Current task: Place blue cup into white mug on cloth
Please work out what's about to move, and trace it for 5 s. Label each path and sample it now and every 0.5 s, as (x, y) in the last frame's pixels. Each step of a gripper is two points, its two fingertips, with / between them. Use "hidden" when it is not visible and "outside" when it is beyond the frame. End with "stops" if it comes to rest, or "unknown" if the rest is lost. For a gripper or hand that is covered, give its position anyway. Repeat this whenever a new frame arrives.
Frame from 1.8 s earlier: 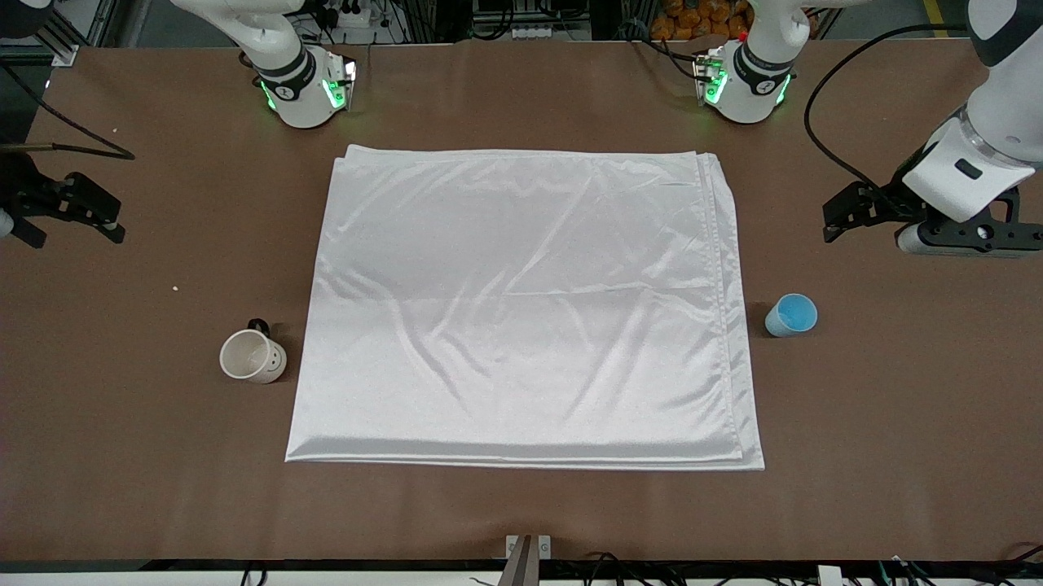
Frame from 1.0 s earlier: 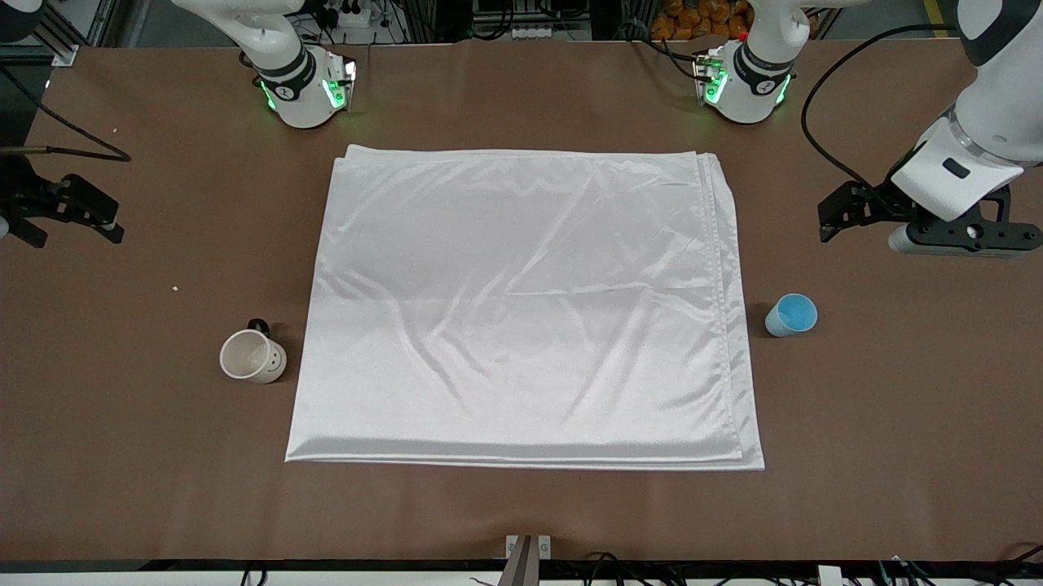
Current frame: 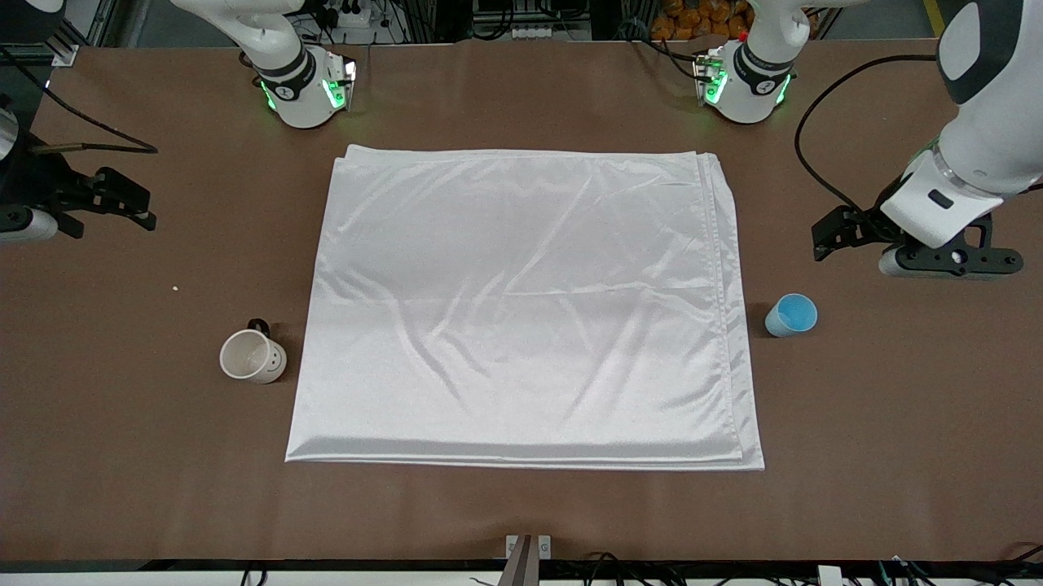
white mug: (253, 355) (253, 355) (253, 355) (253, 355) (253, 355) (253, 355) (254, 360) (266, 369) (321, 364) (422, 336) (504, 314)
blue cup: (790, 316) (790, 316) (790, 316) (790, 316) (790, 316) (790, 316) (789, 316) (786, 316) (793, 320) (817, 326) (839, 324)
robot's left gripper: (818, 257)/(882, 260) (804, 286)/(860, 286) (782, 306)/(832, 305) (770, 309)/(816, 308) (760, 314)/(805, 312) (752, 316)/(794, 315) (753, 316)/(782, 315) (767, 316)/(769, 316) (769, 318)/(771, 318) (799, 324)/(801, 324) (829, 318)/(832, 318)
robot's right gripper: (85, 232)/(152, 225) (116, 244)/(178, 236) (162, 262)/(216, 257) (209, 288)/(256, 284) (227, 310)/(271, 306) (241, 328)/(283, 322) (257, 332)/(270, 330) (256, 343)/(266, 341) (322, 336)/(332, 335) (429, 301)/(439, 302) (521, 282)/(530, 284)

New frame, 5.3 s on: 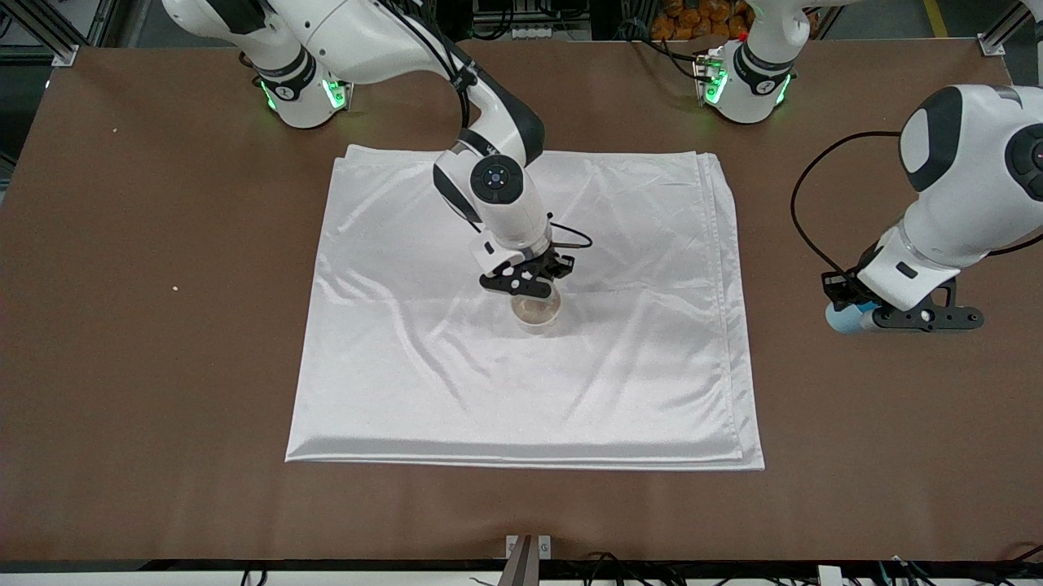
blue cup: (851, 313) (825, 308) (794, 300) (761, 291) (688, 275) (626, 262) (583, 262) (566, 270) (563, 280) (557, 287) (554, 290)
robot's left gripper: (837, 306)/(840, 306) (809, 302)/(812, 302) (780, 292)/(782, 292) (744, 286)/(746, 286) (671, 273)/(674, 273) (595, 259)/(597, 259) (559, 260)/(562, 260) (547, 270)/(550, 270) (546, 286)/(548, 286) stops
robot's right gripper: (541, 277)/(550, 278) (553, 270)/(562, 271) (549, 267)/(570, 270) (536, 254)/(582, 259) (464, 229)/(517, 237) (343, 210)/(406, 212) (223, 204)/(291, 204) (137, 231)/(204, 230) (83, 243)/(149, 245) stops

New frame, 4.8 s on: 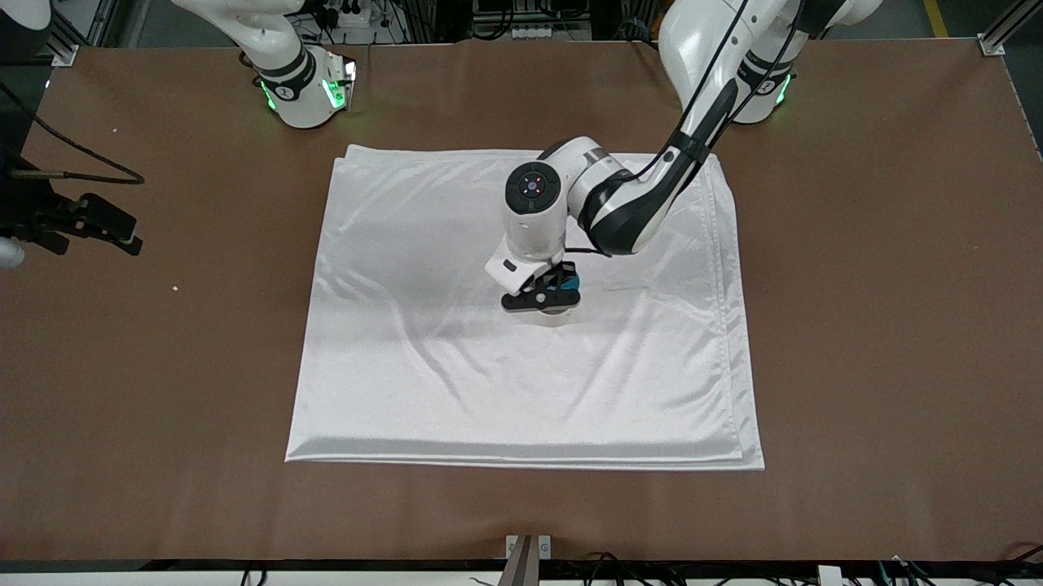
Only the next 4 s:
robot's left gripper: (538, 289)/(541, 289) (533, 290)/(546, 289) (518, 293)/(564, 289) (572, 287)/(624, 276) (661, 273)/(720, 267) (756, 238)/(819, 237) (805, 226)/(871, 226) (831, 220)/(901, 222) (841, 218)/(910, 220)
robot's right gripper: (69, 248)/(137, 249) (77, 247)/(143, 244) (82, 221)/(148, 217) (89, 212)/(154, 207) (88, 210)/(153, 206) (93, 206)/(160, 201) (98, 206)/(166, 200) (93, 209)/(160, 203) (90, 207)/(157, 202)

